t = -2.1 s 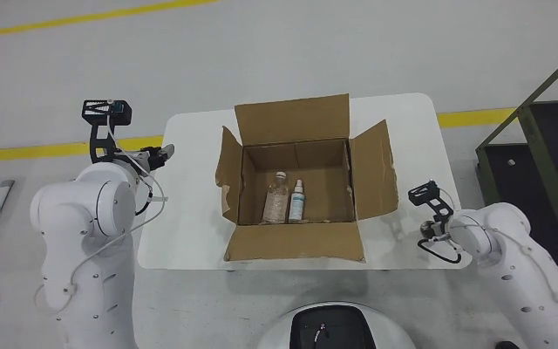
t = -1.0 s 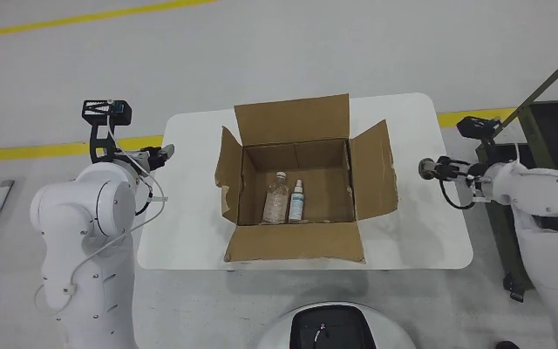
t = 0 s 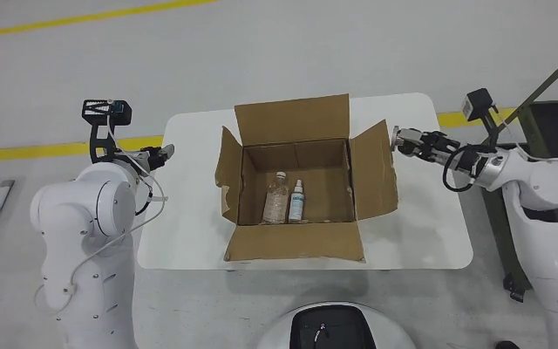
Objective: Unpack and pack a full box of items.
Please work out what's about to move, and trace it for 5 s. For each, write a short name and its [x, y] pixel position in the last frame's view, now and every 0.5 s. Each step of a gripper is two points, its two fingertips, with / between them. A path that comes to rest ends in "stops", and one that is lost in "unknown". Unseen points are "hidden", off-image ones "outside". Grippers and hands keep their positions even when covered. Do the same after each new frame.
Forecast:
round metal flange: [396, 139] [367, 161] [338, 184] [315, 203] [315, 206] [316, 206] [316, 206] [316, 206] hidden hidden hidden
robot's left gripper: [110, 149]/[177, 149] [110, 149]/[177, 149] [111, 149]/[177, 149] [110, 149]/[177, 149] [110, 149]/[177, 149] [111, 149]/[177, 149] [110, 149]/[177, 149] [110, 149]/[177, 149] [111, 149]/[177, 149] [126, 152]/[186, 153] [203, 175]/[204, 175]
robot's right gripper: [398, 135]/[398, 138] [322, 162]/[327, 162] [309, 197]/[314, 195] [309, 202]/[314, 199] [306, 203]/[317, 198] [302, 176]/[311, 173] [384, 82]/[384, 82] [393, 144]/[393, 144] [331, 181]/[331, 181] [325, 195]/[325, 195] [339, 170]/[339, 170]

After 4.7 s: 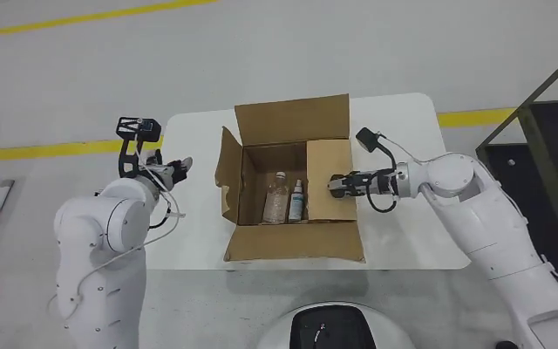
brown cardboard box: [294, 181] [295, 181] [296, 181] [296, 181] [296, 187] [296, 194] [296, 200] [296, 200] [296, 200] [297, 198] [300, 186]
robot's left gripper: [157, 158]/[196, 161] [221, 177]/[222, 177] [251, 177]/[251, 178] [266, 189]/[267, 189] [269, 199]/[269, 199] [268, 199]/[269, 199] [217, 178]/[251, 189] [200, 175]/[245, 188] [179, 178]/[223, 202] [191, 238]/[230, 267] [208, 214]/[249, 239]
robot's right gripper: [327, 187]/[327, 187] [366, 138]/[366, 139] [371, 126]/[371, 126] [352, 117]/[352, 117] [344, 107]/[345, 108] [333, 112]/[333, 112] [321, 138]/[321, 138] [312, 165]/[312, 165] [311, 166]/[311, 166] [310, 170]/[310, 170] [313, 161]/[313, 161]

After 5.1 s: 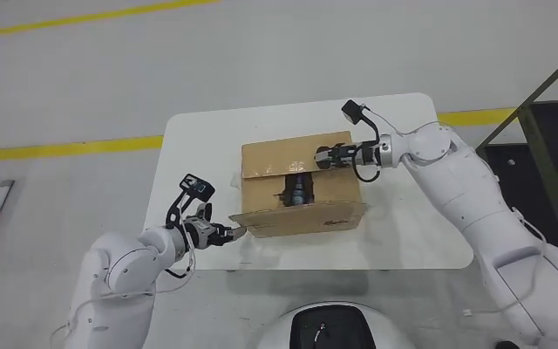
clear tape strip: [236, 181] [236, 181] [236, 181] [236, 181] [236, 181] [236, 181] [236, 181] [237, 180] [236, 174] [239, 167] [251, 164]
robot's left gripper: [208, 210]/[249, 233] [211, 192]/[254, 208] [210, 191]/[254, 208] [180, 166]/[230, 187] [175, 164]/[226, 187] [197, 188]/[239, 214] [210, 181]/[251, 205] [199, 168]/[244, 186] [191, 159]/[240, 172] [191, 144]/[242, 155] [210, 129]/[264, 145]
robot's right gripper: [314, 159]/[314, 159] [319, 140]/[319, 140] [306, 169]/[306, 169] [306, 167]/[306, 168] [307, 166]/[308, 166] [308, 170]/[308, 170] [307, 171]/[307, 171] [305, 172]/[305, 172] [306, 172]/[306, 172] [306, 172]/[306, 173] [320, 149]/[320, 149]

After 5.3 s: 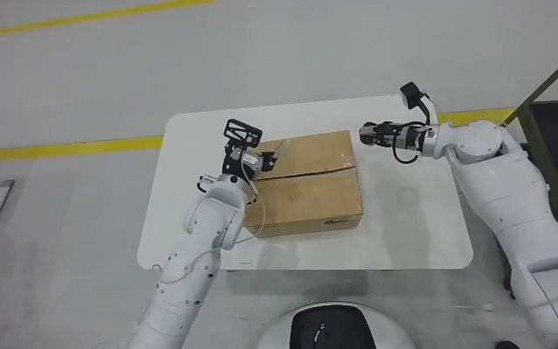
clear tape strip: [262, 165] [268, 172] stops
robot's left gripper: [234, 125]/[286, 147] [275, 133]/[324, 165] [287, 123]/[337, 156] [215, 113]/[275, 135] [178, 149]/[236, 174] [177, 157]/[234, 182] stops
robot's right gripper: [358, 132]/[358, 133] [383, 142]/[383, 142] [385, 149]/[386, 152] [361, 151]/[361, 163] [318, 175]/[325, 181] [296, 184]/[311, 177] [291, 184]/[291, 184] [297, 176]/[298, 176] [299, 176]/[312, 168] [298, 177]/[307, 161] [292, 200]/[295, 174]

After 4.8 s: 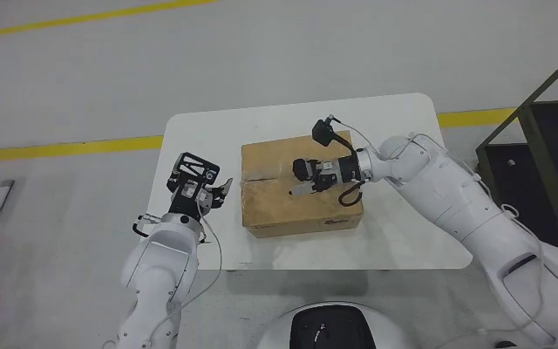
clear tape strip: [269, 174] [269, 174] [270, 174] [271, 175] [274, 177] [279, 177] stops
robot's right gripper: [292, 194]/[296, 170] [292, 202]/[294, 177] [286, 193]/[286, 191] [296, 191]/[296, 191] [318, 196]/[318, 195] [326, 188]/[326, 187] [326, 188]/[326, 187] [326, 188]/[326, 187] [322, 189]/[323, 187] [318, 199]/[332, 167] [324, 186]/[329, 176]

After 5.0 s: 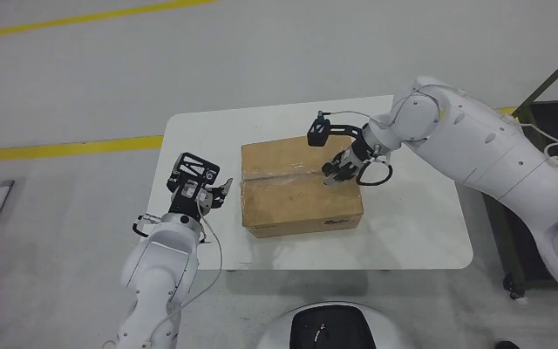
clear tape strip: [282, 176] [284, 176] [288, 175] [289, 175] [291, 175] [292, 174] [293, 174] [294, 173] [295, 171] stops
robot's left gripper: [177, 157]/[234, 182] [177, 157]/[234, 182] [179, 156]/[236, 181] [218, 159]/[229, 163] [253, 165]/[253, 166] [278, 169]/[278, 170] [281, 174]/[281, 175] [280, 175]/[281, 175] [281, 174]/[281, 174] [272, 168]/[286, 176] [233, 153]/[285, 177]
robot's right gripper: [324, 186]/[329, 176] [332, 177]/[332, 177] [333, 175]/[333, 175] [334, 171]/[335, 170] [337, 169]/[337, 168] [336, 170]/[336, 169] [335, 171]/[335, 171] [335, 171]/[335, 170] [336, 183]/[346, 144] [352, 161]/[371, 125] [348, 130]/[354, 120]

